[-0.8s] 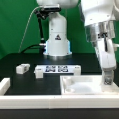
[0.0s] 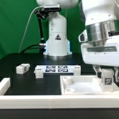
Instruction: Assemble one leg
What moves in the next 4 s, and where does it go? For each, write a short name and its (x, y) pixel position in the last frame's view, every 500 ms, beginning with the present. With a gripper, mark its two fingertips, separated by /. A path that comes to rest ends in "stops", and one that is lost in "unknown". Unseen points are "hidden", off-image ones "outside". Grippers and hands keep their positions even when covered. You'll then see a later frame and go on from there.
gripper: (102, 78)/(116, 81) (100, 79)/outside (98, 78)/outside (101, 79)/(116, 78) (103, 78)/(113, 78) (104, 77)/(112, 78) (106, 77)/(110, 79) (108, 77)/(108, 79) (107, 75)/(110, 81)

